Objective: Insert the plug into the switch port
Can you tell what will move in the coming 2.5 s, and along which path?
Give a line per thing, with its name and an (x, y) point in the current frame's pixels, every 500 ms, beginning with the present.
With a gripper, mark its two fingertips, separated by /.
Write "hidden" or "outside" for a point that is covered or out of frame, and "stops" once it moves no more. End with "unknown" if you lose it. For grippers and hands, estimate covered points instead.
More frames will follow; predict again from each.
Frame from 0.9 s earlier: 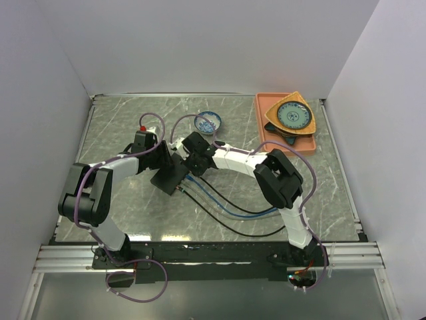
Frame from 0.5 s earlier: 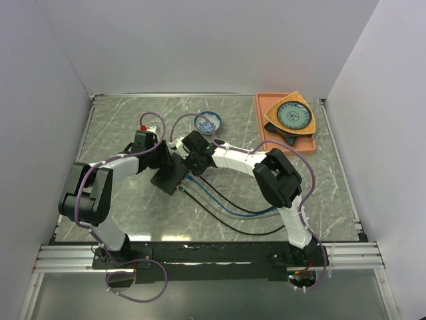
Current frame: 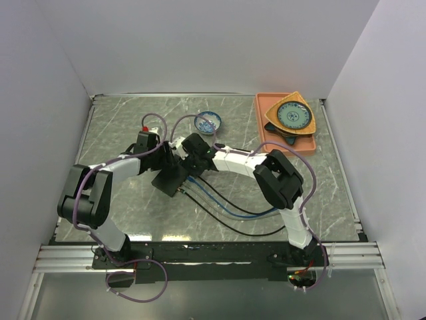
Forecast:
robot's left gripper: (165, 166)/(176, 163) (152, 165)/(172, 158) (144, 155)/(162, 148) (138, 153)/(156, 146) (132, 152)/(150, 144) (119, 153)/(138, 144)
robot's right gripper: (190, 175)/(194, 171) (193, 176)/(208, 162) (196, 171)/(213, 159) (211, 176)/(230, 165) (233, 183)/(254, 174) (234, 181)/(254, 170)

